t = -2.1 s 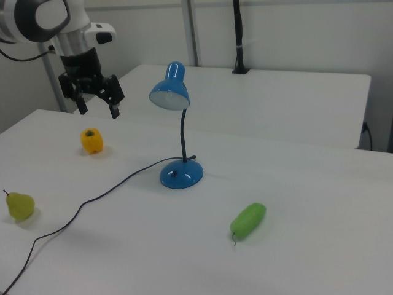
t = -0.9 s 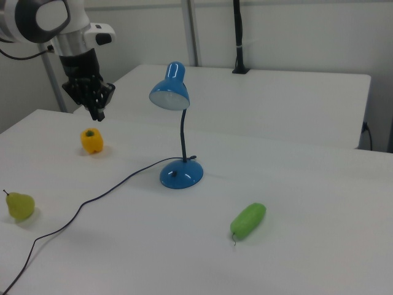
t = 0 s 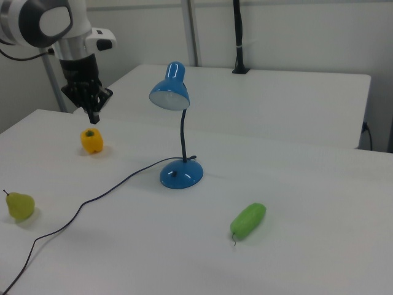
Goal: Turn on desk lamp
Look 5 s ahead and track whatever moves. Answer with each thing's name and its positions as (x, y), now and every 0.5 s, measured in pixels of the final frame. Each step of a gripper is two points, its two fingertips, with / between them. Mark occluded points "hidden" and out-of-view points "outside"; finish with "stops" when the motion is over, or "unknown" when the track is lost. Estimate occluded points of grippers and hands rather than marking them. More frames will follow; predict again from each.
gripper: (96, 122)/(96, 122) (104, 144)/(104, 144) (119, 168)/(119, 168) (132, 176)/(132, 176) (148, 173)/(148, 173) (161, 173)/(161, 172) (168, 167)/(168, 167) (171, 167)/(171, 167) (174, 170)/(173, 170) stops

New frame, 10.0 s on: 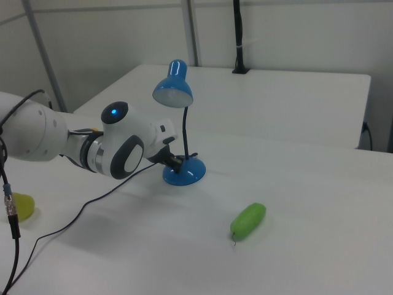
gripper: (177, 168)/(177, 168) (179, 169)/(179, 169) (183, 165)/(182, 165) (182, 166)/(182, 166) (182, 167)/(182, 167) (182, 167)/(182, 167) (182, 167)/(182, 167) (182, 167)/(182, 167) (182, 167)/(182, 167) (164, 171)/(163, 171) (133, 168)/(112, 163)

